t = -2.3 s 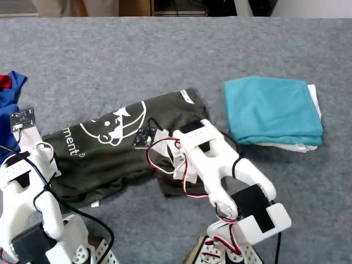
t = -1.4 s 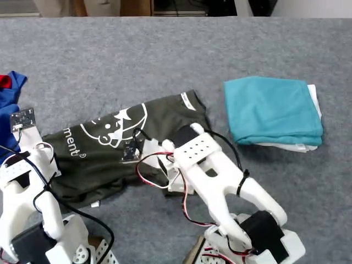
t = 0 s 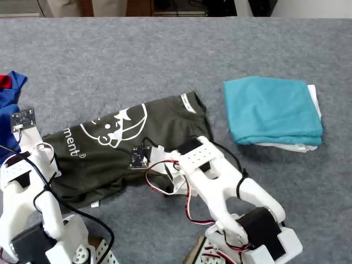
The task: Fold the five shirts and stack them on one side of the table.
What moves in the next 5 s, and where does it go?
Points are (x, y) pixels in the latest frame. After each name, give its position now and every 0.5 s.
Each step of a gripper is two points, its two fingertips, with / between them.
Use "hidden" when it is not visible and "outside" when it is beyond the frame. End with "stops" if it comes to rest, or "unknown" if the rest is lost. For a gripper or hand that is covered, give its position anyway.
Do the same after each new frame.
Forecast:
dark green printed shirt: (128, 148) (127, 148) (121, 144) (119, 142) stops
left gripper: (51, 175)/(47, 177) (51, 175)/(47, 177) (51, 175)/(47, 177) (51, 175)/(47, 177) (51, 175)/(47, 177) (51, 175)/(47, 177) (51, 174)/(46, 177) (51, 171)/(37, 178) (52, 173)/(35, 185) (59, 181)/(43, 193) (58, 183)/(47, 191)
right gripper: (180, 190)/(184, 187) (182, 178)/(185, 175) (174, 136)/(178, 133) (163, 116)/(167, 113) (154, 118)/(158, 114) (144, 120)/(149, 115) (138, 117)/(145, 111) (148, 106)/(160, 99) (158, 124)/(170, 116) (161, 130)/(173, 122) (161, 130)/(172, 122)

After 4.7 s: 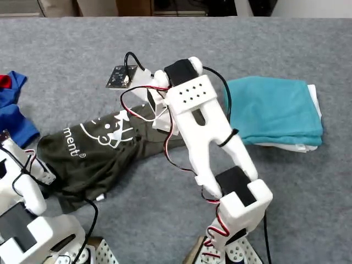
dark green printed shirt: (119, 142) (117, 143) (110, 145) (110, 145) (132, 140) (141, 136) (143, 135) (145, 133) (148, 130) (151, 127) (151, 127)
left gripper: (63, 184)/(47, 196) (55, 182)/(47, 188) (37, 179)/(33, 182) (42, 164)/(38, 167) (106, 135)/(102, 135) (125, 121)/(118, 120) (113, 116)/(104, 117) (101, 112)/(90, 113) (101, 116)/(88, 119) (107, 127)/(96, 131) (109, 123)/(101, 131)
right gripper: (161, 130)/(173, 122) (161, 130)/(172, 121) (167, 124)/(179, 116) (187, 108)/(201, 101) (217, 87)/(233, 82) (216, 84)/(232, 80) (195, 94)/(210, 88) (174, 104)/(188, 96) (165, 106)/(177, 99) (164, 104)/(174, 98) (171, 95)/(181, 89)

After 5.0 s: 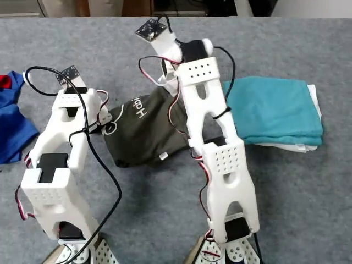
dark green printed shirt: (151, 127) (151, 127) (151, 127) (151, 127) (152, 127) (152, 127) (155, 126) (158, 125) stops
left gripper: (109, 123)/(101, 131) (107, 127)/(98, 132) (105, 126)/(97, 132) (104, 125)/(96, 132) (102, 124)/(96, 131) (105, 127)/(100, 131) (109, 131)/(105, 133) (112, 133)/(105, 136) (109, 131)/(97, 136) (115, 145)/(99, 148) (127, 173)/(111, 172)
right gripper: (171, 95)/(181, 89) (172, 117)/(182, 112) (184, 124)/(195, 118) (195, 131)/(207, 125) (207, 139)/(219, 132) (178, 120)/(188, 115) (170, 106)/(178, 103) (184, 100)/(192, 98) (183, 97)/(194, 94) (176, 96)/(188, 92) (183, 89)/(196, 86)

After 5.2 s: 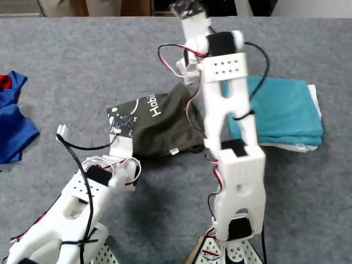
dark green printed shirt: (158, 125) (158, 125) (158, 125) (158, 125) (182, 110) (206, 94) (247, 84) (278, 97) (279, 109) stops
left gripper: (133, 184)/(115, 183) (119, 162)/(102, 161) (95, 161)/(79, 165) (93, 162)/(78, 167) (93, 162)/(78, 167) (93, 162)/(78, 167) (93, 162)/(78, 167) (90, 161)/(75, 166) (78, 157)/(63, 164) outside outside
right gripper: (187, 86)/(201, 83) (207, 117)/(222, 115) (190, 133)/(205, 134) (169, 130)/(182, 139) (190, 109)/(199, 115) (211, 87)/(217, 92) (253, 73)/(256, 77) (302, 90)/(305, 93) (312, 94)/(318, 100) (294, 83)/(303, 93) (263, 76)/(273, 86)

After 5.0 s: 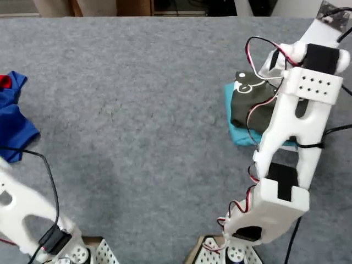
red shirt: (4, 81) (4, 81) (9, 78) (41, 97) (79, 145) (93, 161) (93, 161) (96, 160) (110, 149) (132, 145) (141, 144)
left gripper: outside outside outside (34, 86)/(29, 89) (88, 144)/(75, 148) (106, 175)/(82, 182) (62, 166)/(44, 178) (48, 166)/(30, 181) (51, 161)/(33, 177) (78, 141)/(54, 156) (101, 136)/(73, 149)
right gripper: (263, 76)/(273, 86) (262, 76)/(273, 86) (266, 78)/(276, 88) (233, 95)/(246, 102) (195, 106)/(210, 110) (161, 114)/(176, 114) (108, 128)/(121, 123) (98, 140)/(106, 136) (142, 118)/(147, 116) (184, 117)/(189, 115) (188, 114)/(195, 112)

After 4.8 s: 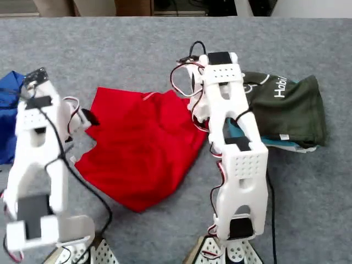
red shirt: (141, 144) (141, 144) (140, 145) (139, 148) (139, 152) (139, 156) (143, 160) (145, 162) stops
left gripper: (98, 122)/(71, 139) (105, 157)/(74, 164) (101, 174)/(72, 181) (91, 169)/(70, 174) (80, 157)/(68, 161) (69, 146)/(65, 148) (74, 166)/(70, 168) (75, 174)/(71, 177) stops
right gripper: (198, 119)/(202, 118) (172, 106)/(184, 102) (139, 112)/(150, 109) (147, 121)/(156, 118) (165, 129)/(172, 127) (184, 138)/(189, 136) (180, 132)/(190, 128) (151, 117)/(163, 114) (132, 113)/(142, 111) (131, 120)/(136, 118) (131, 122)/(136, 120)

